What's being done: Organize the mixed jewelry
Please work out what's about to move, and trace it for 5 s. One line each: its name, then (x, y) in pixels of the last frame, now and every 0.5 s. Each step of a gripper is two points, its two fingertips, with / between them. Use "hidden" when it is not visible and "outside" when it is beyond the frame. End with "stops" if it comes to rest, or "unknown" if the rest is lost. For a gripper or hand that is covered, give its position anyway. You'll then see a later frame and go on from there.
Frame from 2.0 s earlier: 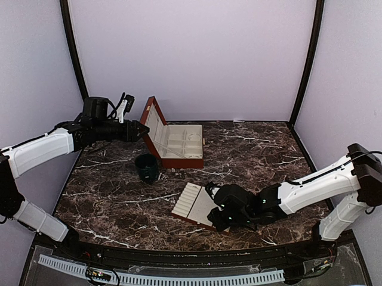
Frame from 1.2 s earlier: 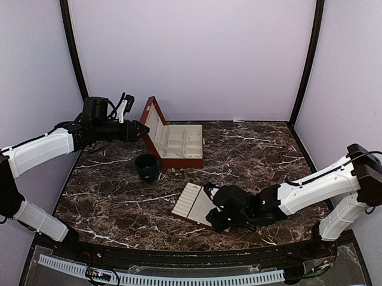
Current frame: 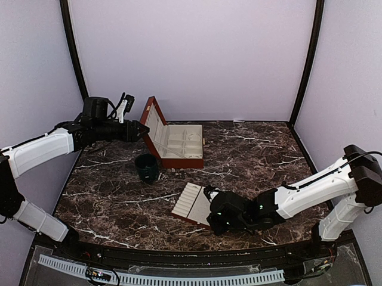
robot's left gripper: (139, 128)/(149, 130) (139, 129)/(149, 131) (139, 129)/(149, 131) (139, 129)/(149, 131) (138, 128)/(148, 130) (138, 128)/(148, 130) (138, 128)/(148, 129) (138, 127)/(148, 129) (138, 128)/(148, 129) (136, 127)/(147, 129) (126, 122)/(141, 122)
robot's right gripper: (208, 219)/(211, 217) (208, 219)/(211, 217) (207, 218)/(210, 217) (208, 219)/(211, 217) (207, 219)/(210, 217) (207, 219)/(210, 217) (206, 220)/(210, 217) (203, 217)/(214, 211) (214, 203)/(223, 200) (227, 200)/(243, 201) (221, 199)/(237, 200)

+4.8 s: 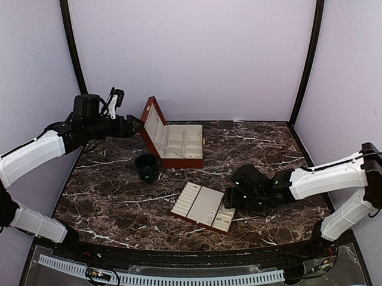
gold ring: (138, 234) (138, 234) (138, 234) (138, 234) (138, 234) hidden hidden hidden hidden (147, 199) (173, 178)
robot's left gripper: (128, 122)/(143, 123) (125, 122)/(141, 122) (121, 136)/(134, 136) (128, 200)/(135, 200) (113, 170)/(126, 167) (102, 147)/(116, 144) (96, 141)/(111, 140) (96, 142)/(111, 141) (95, 142)/(111, 142) (104, 139)/(116, 143) (148, 158)/(152, 174)
robot's right gripper: (223, 199)/(239, 201) (219, 196)/(234, 197) (212, 184)/(228, 182) (204, 174)/(219, 170) (159, 209)/(164, 199) (139, 231)/(140, 222) (137, 239)/(137, 234) (137, 238)/(137, 234) (136, 235)/(137, 234) (148, 188)/(149, 187) (176, 175)/(176, 175)

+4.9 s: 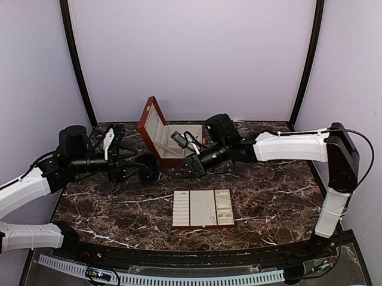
gold ring: (173, 178) (177, 178) (180, 178) (181, 178) (182, 178) (184, 178) (186, 177) (186, 176) (186, 177) (186, 176) (192, 172)
robot's left gripper: (138, 152)/(144, 167) (173, 171)/(175, 189) (180, 172)/(181, 183) (182, 174)/(182, 182) (182, 179)/(182, 180) (183, 178)/(183, 179) (184, 179)/(184, 180) (185, 181)/(185, 181) (185, 182)/(185, 182) (185, 182)/(185, 182) (171, 188)/(182, 192)
robot's right gripper: (172, 177)/(172, 177) (181, 175)/(181, 175) (182, 177)/(182, 177) (182, 177)/(182, 177) (182, 177)/(182, 177) (184, 173)/(185, 172) (191, 169)/(194, 165) (187, 181)/(190, 177) (186, 180)/(187, 178) (187, 178)/(187, 178) (194, 172)/(194, 171)

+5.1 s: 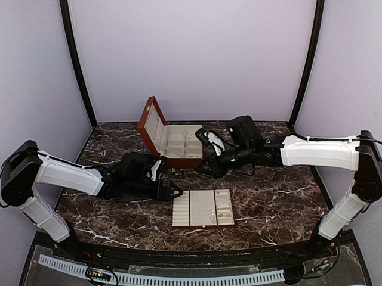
cream jewelry tray: (203, 209) (205, 210) (212, 214) stops
gold ring: (195, 170) (200, 167) (204, 168) (200, 184) (198, 190) (197, 195) (197, 194) (197, 194) (197, 195) (198, 194) hidden
small stud earring: (214, 221) (214, 222) (216, 228) stops
robot's left gripper: (169, 192)/(182, 193) (172, 193)/(186, 193) (191, 190)/(201, 191) (183, 193)/(190, 196) (182, 199)/(187, 202) (182, 201)/(186, 203) stops
robot's right gripper: (196, 170)/(197, 169) (201, 167)/(202, 167) (207, 165)/(208, 165) (201, 186)/(202, 186) (199, 193)/(200, 192) (198, 194)/(199, 194) (198, 192)/(198, 191) (199, 193)/(199, 192) (199, 194)/(199, 193) (197, 194)/(202, 189) (197, 187)/(199, 185)

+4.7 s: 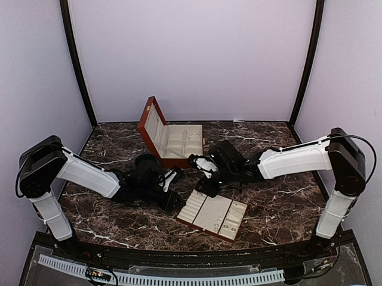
red jewelry box: (171, 139) (171, 139) (171, 139) (171, 139) (171, 139) (172, 139) (172, 139) (174, 140) (177, 141) (184, 143) (189, 145)
robot's left gripper: (181, 202)/(185, 204) (181, 202)/(185, 204) (181, 202)/(185, 204) (181, 202)/(185, 204) (178, 188)/(188, 193) (142, 128)/(160, 129) (138, 132)/(156, 131) (142, 128)/(150, 128) (146, 128)/(152, 128) (153, 126)/(158, 127) (157, 127)/(162, 128)
robot's right gripper: (197, 189)/(201, 184) (197, 190)/(199, 188) (198, 192)/(199, 191) (198, 191)/(199, 191) (197, 179)/(206, 173) (209, 167)/(224, 162) (217, 172)/(234, 167) (224, 183)/(236, 178) (235, 199)/(241, 196) (240, 202)/(247, 199) (239, 208)/(245, 206)

